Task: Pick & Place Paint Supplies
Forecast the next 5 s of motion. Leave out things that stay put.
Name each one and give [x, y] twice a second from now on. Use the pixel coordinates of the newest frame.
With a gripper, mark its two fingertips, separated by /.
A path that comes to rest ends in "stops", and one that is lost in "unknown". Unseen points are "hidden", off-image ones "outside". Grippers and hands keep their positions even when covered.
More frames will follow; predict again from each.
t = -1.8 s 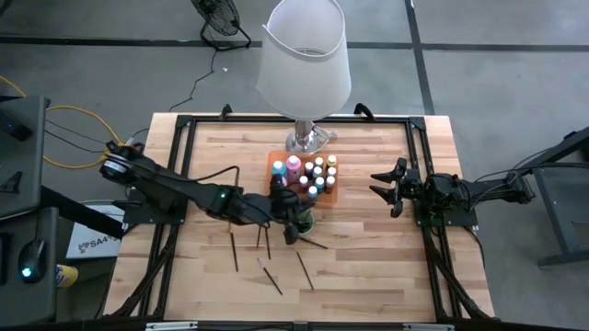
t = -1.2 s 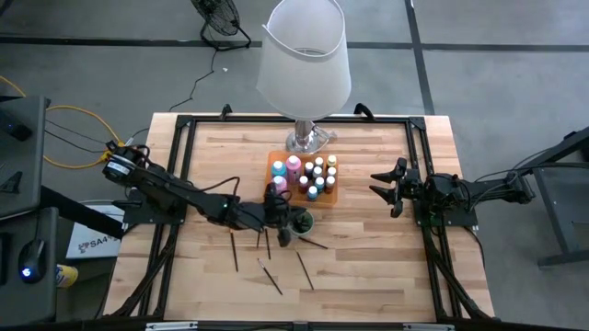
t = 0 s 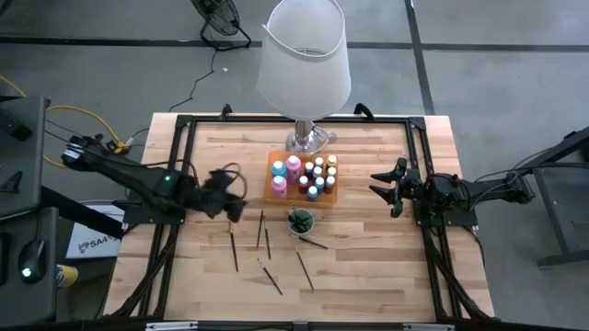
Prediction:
long dark paintbrush: [233, 246] [233, 246] [233, 246] [233, 246] [233, 246] [232, 246] [226, 247] [240, 244] [269, 229] [292, 217] [299, 217]
robot's left gripper: [245, 197]/[250, 202] [224, 211]/[231, 213] [222, 217]/[235, 218] [223, 220]/[236, 221] [224, 223]/[233, 223] [227, 223]/[231, 223] [228, 223]/[228, 223] [247, 218]/[247, 218] [275, 214]/[275, 214] [289, 196]/[289, 196] [301, 212]/[301, 212]

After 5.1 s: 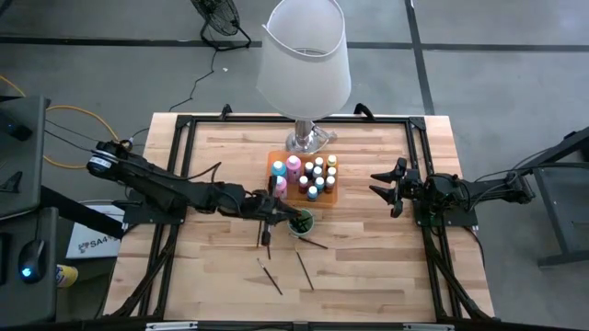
robot's left gripper: [302, 213]/[302, 213] [304, 218]/[304, 219] [305, 214]/[305, 216] [305, 210]/[304, 218] [298, 199]/[298, 209] [266, 198]/[269, 205] [249, 195]/[255, 199] [255, 204]/[261, 208] [257, 213]/[261, 215] [260, 213]/[261, 213] [265, 214]/[265, 214]

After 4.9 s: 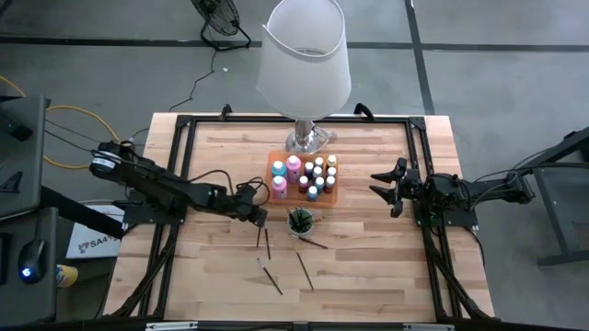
thin dark paintbrush: [260, 228] [257, 227] [253, 227] [251, 227] [249, 228] [245, 229] [244, 229] [248, 229] [251, 229] stops
robot's left gripper: [265, 214]/[265, 214] [264, 214]/[264, 214] [258, 215]/[258, 215] [254, 215]/[254, 215] [253, 216]/[253, 216] [248, 209]/[248, 209] [238, 203]/[242, 203] [231, 200]/[242, 199] [245, 204]/[255, 203] stops

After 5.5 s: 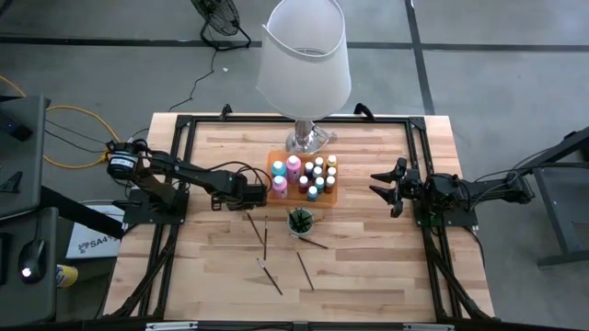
thin dark paintbrush: [254, 226] [242, 228] [238, 223] [249, 214] [277, 211] [298, 215] stops
robot's left gripper: [243, 204]/[245, 204] [244, 205]/[244, 205] [239, 197]/[239, 197] [257, 185]/[257, 185] [282, 199]/[282, 199] [304, 206]/[304, 206] [303, 211]/[303, 211] [302, 206]/[301, 213] [284, 200]/[286, 209] [251, 209]/[258, 213] [258, 217]/[265, 219]

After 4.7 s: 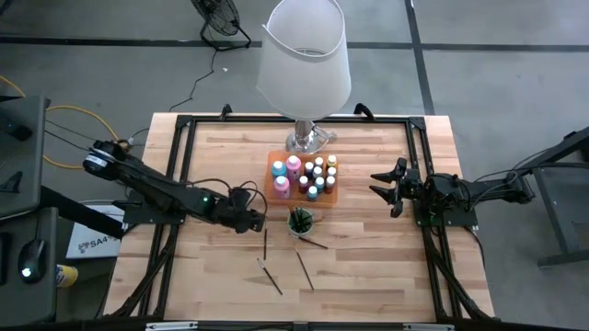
dark paintbrush: [265, 238] [265, 238] [265, 238] [265, 238] [264, 238] [259, 238] [251, 237] [243, 237] [240, 234] [257, 222] [284, 221]
paintbrush with silver ferrule: [270, 277] [270, 277] [270, 277] [270, 277] [270, 277] [269, 279] [269, 285] [277, 290] [283, 293] stops
robot's left gripper: [253, 214]/[260, 216] [259, 216]/[267, 218] [261, 214]/[269, 215] [256, 215]/[264, 217] [250, 218]/[257, 219] [249, 220]/[252, 221] [249, 222]/[249, 222] [250, 218]/[250, 218] [254, 216]/[254, 216] [270, 217]/[270, 217] [292, 220]/[292, 220]

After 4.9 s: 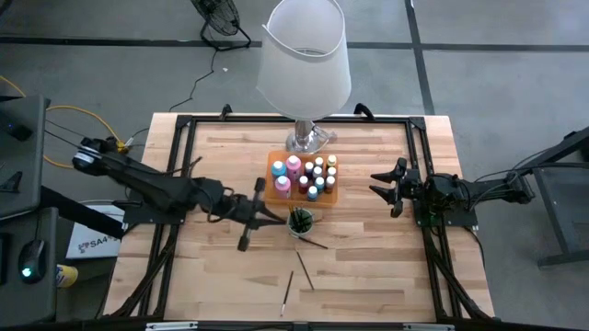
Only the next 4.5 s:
dark paintbrush: [279, 222] [303, 217] stops
robot's left gripper: [285, 222]/[285, 222] [309, 211]/[309, 211] [313, 212]/[313, 214] [308, 212]/[306, 225] [280, 254]/[270, 264] [268, 291]/[256, 296] [284, 297]/[272, 299] [285, 311]/[274, 310] [290, 313]/[279, 311] [285, 309]/[274, 307]

